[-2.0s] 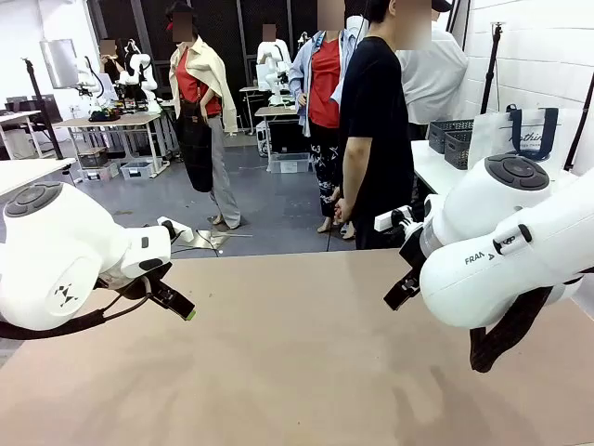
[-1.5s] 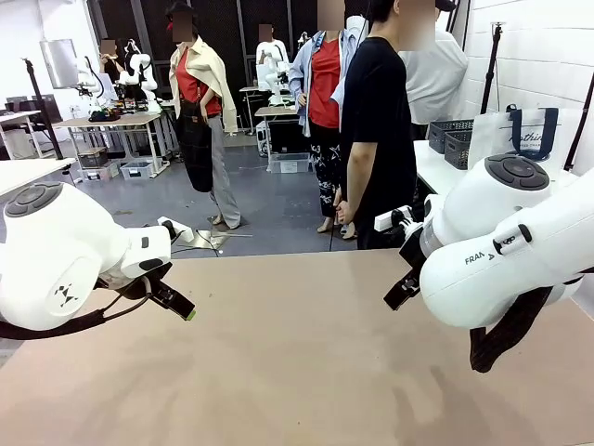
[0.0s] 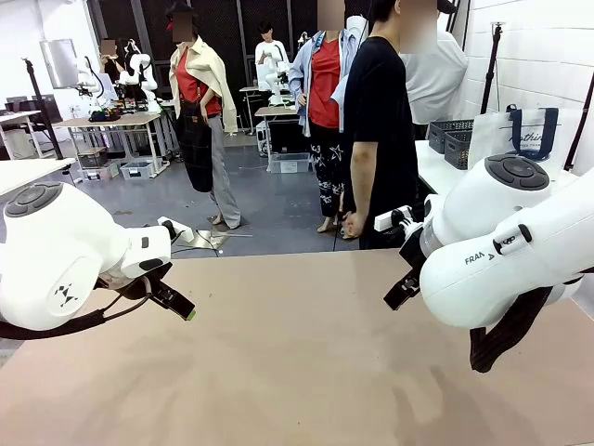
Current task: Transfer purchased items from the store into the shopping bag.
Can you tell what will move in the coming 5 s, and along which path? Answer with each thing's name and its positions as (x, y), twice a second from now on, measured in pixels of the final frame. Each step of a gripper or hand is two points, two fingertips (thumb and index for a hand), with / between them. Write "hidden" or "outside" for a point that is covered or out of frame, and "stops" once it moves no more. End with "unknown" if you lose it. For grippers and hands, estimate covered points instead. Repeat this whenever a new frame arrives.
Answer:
translucent white tote bag with blue handles: (523, 149) (523, 149) (523, 149) (512, 147) (499, 144) (477, 148) (421, 175) (366, 203) (323, 242) (300, 280) (299, 283)
hand on the left: (355, 233)/(347, 235) (409, 195)/(407, 199) (463, 156)/(467, 163) (463, 144)/(470, 152) (450, 138)/(458, 148) (430, 135)/(439, 147) (386, 147)/(391, 161) (342, 160)/(343, 175) (309, 190)/(311, 208) (286, 223)/(288, 242) (278, 223)/(280, 242)
hand on the right: (341, 210)/(344, 223) outside outside outside outside (423, 158)/(432, 177) (400, 180)/(408, 201) (377, 201)/(384, 225) (352, 237)/(362, 265) (334, 265)/(344, 293) (344, 233)/(355, 263)

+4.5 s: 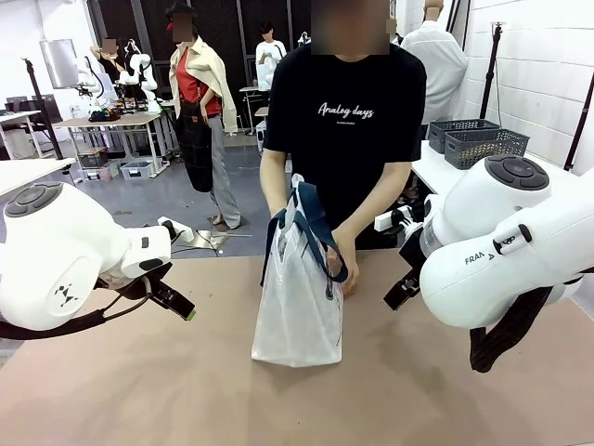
hand on the left: (286, 223)/(288, 242) (278, 223)/(280, 242) (291, 209)/(289, 228) (286, 222)/(283, 240) (287, 235)/(282, 251) (323, 247)/(317, 260) (374, 252)/(366, 265) (407, 222)/(402, 234) (436, 184)/(433, 194) (440, 181)/(435, 192) (440, 179)/(433, 192)
hand on the right: (334, 265)/(344, 293) (344, 233)/(355, 263) (400, 226)/(405, 242) (397, 227)/(401, 243) outside outside outside outside (428, 151)/(424, 159) outside outside
robot's left gripper: (191, 317)/(162, 299) (191, 317)/(162, 299) (191, 317)/(162, 299) (191, 317)/(162, 299) (191, 317)/(162, 299) (191, 317)/(162, 299) (191, 317)/(162, 299) (191, 317)/(162, 299) (191, 317)/(162, 299) (209, 309)/(180, 293) (211, 255)/(177, 248)
robot's right gripper: (421, 284)/(390, 307) (421, 284)/(390, 307) (421, 284)/(390, 307) (421, 284)/(390, 307) (421, 284)/(390, 307) (421, 284)/(390, 307) (421, 284)/(390, 307) (421, 284)/(390, 307) (421, 284)/(390, 307) (411, 282)/(378, 303) (399, 224)/(357, 237)

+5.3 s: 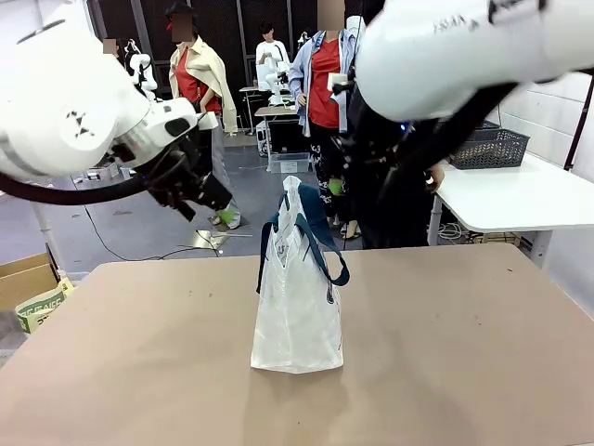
dark gray plastic basket: (485, 149) (478, 143) (460, 131) (460, 136) (475, 149) (481, 173) (469, 202) (459, 227) (471, 254) (487, 273) (496, 286)
brown spiral notebook: hidden (474, 143) (459, 134) (458, 138) (471, 151) (476, 174) (465, 202) (456, 226) (465, 250) (478, 268) (488, 280)
yellow utility knife: hidden hidden hidden hidden hidden hidden hidden (467, 256) (482, 277) (500, 301) (513, 317)
hand on the left: (440, 178)/(432, 191) (450, 148)/(449, 164) (446, 134)/(456, 144) (441, 140)/(451, 150) (442, 149)/(453, 160) (430, 161)/(440, 177) (410, 174)/(417, 196) (405, 188)/(406, 213) (413, 207)/(411, 234) (420, 224)/(419, 250) (425, 235)/(425, 260)
hand on the right: outside (447, 131)/(453, 138) (435, 120)/(433, 129) (417, 125)/(423, 131) (431, 131)/(438, 138) (436, 144)/(446, 156) (430, 166)/(443, 181) (432, 183)/(446, 198) (443, 201)/(458, 216) (447, 219)/(464, 230) (446, 236)/(463, 237)
robot's left gripper: (230, 221)/(195, 218) (238, 215)/(204, 213) (258, 200)/(217, 207) (278, 210)/(236, 219) (282, 217)/(240, 227) (286, 223)/(245, 233) (289, 227)/(247, 236) (284, 229)/(253, 236) (259, 234)/(248, 237) (231, 241)/(230, 241) (226, 244)/(225, 244)
robot's right gripper: (379, 181)/(334, 190) (371, 171)/(327, 180) (347, 187)/(301, 184) (331, 191)/(286, 185) (335, 208)/(292, 201) (341, 221)/(297, 214) (339, 226)/(296, 220) (333, 226)/(304, 227) (341, 230)/(333, 229) (364, 231)/(363, 231) (378, 236)/(377, 236)

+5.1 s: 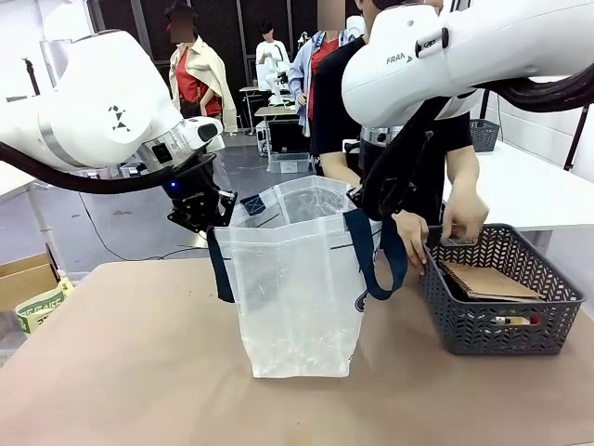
brown spiral notebook: (490, 282) (494, 248) (445, 191) (374, 169) (362, 171) (362, 173) (366, 174) (357, 162) (341, 166) (317, 152) (299, 148)
black stapler: hidden (468, 290) (468, 290) (468, 290) (469, 289) (469, 289) (466, 284) (470, 275) (491, 289) (488, 248) (486, 215)
yellow utility knife: (515, 321) (515, 321) (515, 321) (515, 321) (515, 321) (515, 321) (515, 321) (511, 321) (511, 321) (495, 274) (483, 237)
white pen with black cap: hidden hidden hidden hidden hidden (489, 303) (482, 300) (474, 298) (464, 291) (477, 289) (488, 288)
hand on the left: (426, 237)/(426, 262) (428, 214)/(424, 232) (401, 183)/(403, 196) (364, 171)/(374, 184) (357, 172)/(369, 185) (356, 173)/(368, 186) (358, 173)/(370, 186) (345, 163)/(359, 179) (326, 164)/(340, 176) (302, 145)/(302, 159) (282, 137)/(269, 154)
hand on the right: (445, 240)/(463, 239) (467, 221)/(485, 224) (456, 172)/(464, 182) (444, 250)/(473, 260) (460, 276)/(490, 299) (465, 287)/(484, 300) (461, 285)/(474, 297) (477, 281)/(488, 283) (490, 278)/(506, 302) (486, 251)/(503, 270) (476, 223)/(491, 237)

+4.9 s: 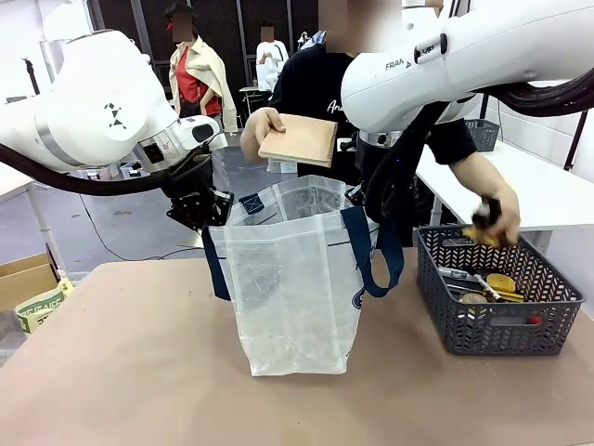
brown spiral notebook: (299, 140) (300, 178) (298, 209) (283, 222) (289, 273) (297, 321) (297, 322) stops
black stapler: (486, 215) hidden hidden hidden hidden (306, 129) (275, 225) (320, 345) stops
yellow utility knife: (483, 237) hidden hidden hidden (337, 156) (309, 154) (290, 237) (299, 351) stops
hand on the left: (283, 129)/(271, 146) (277, 167)/(263, 189) (270, 197)/(254, 223) (261, 203)/(246, 222) (270, 179)/(256, 193) (271, 137)/(262, 152) (267, 145)/(264, 161) (287, 164)/(290, 179) (370, 192)/(386, 199) (453, 255)/(470, 262) (485, 292)/(490, 305)
hand on the right: (484, 230)/(501, 244) (445, 194)/(451, 210) (410, 164)/(406, 182) (380, 161)/(377, 177) (337, 144)/(338, 160) (298, 142)/(307, 161) (275, 180)/(285, 209) (294, 146)/(302, 160) (438, 219)/(451, 237) (480, 278)/(503, 298) (480, 271)/(496, 289)

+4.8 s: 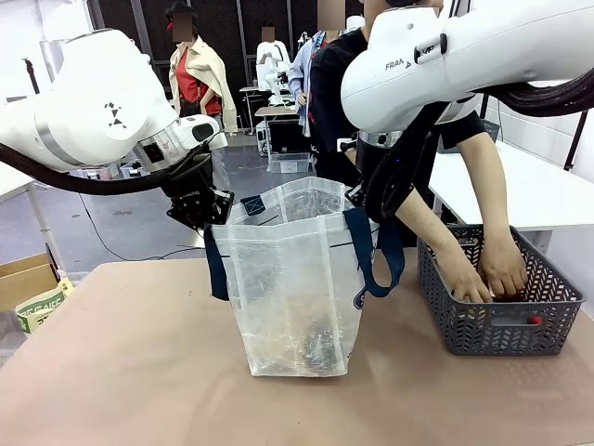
tape roll in clear dispenser: (473, 304) (482, 306) (490, 304) (510, 290) hidden (308, 187) (293, 283) (286, 324) (281, 352) stops
white pen with black cap: hidden (475, 264) (476, 248) (484, 206) (455, 174) hidden hidden hidden (309, 325) (309, 339) (309, 339)
hand on the left: (484, 290)/(489, 304) (486, 295)/(491, 308) (486, 295)/(489, 309) (471, 257)/(474, 276) (353, 170)/(352, 186) (298, 172)/(283, 187) (305, 211)/(291, 232) (307, 174)/(300, 194) (308, 117)/(309, 135) (355, 138)/(358, 156) (437, 225)/(435, 243)
hand on the right: (482, 278)/(499, 296) (477, 261)/(491, 277) (479, 231)/(492, 244) (480, 195)/(489, 205) (438, 169)/(433, 183) (392, 162)/(387, 178) (379, 157)/(374, 174) (333, 180)/(340, 196) (278, 209)/(302, 226) (408, 181)/(416, 199) (459, 246)/(471, 262)

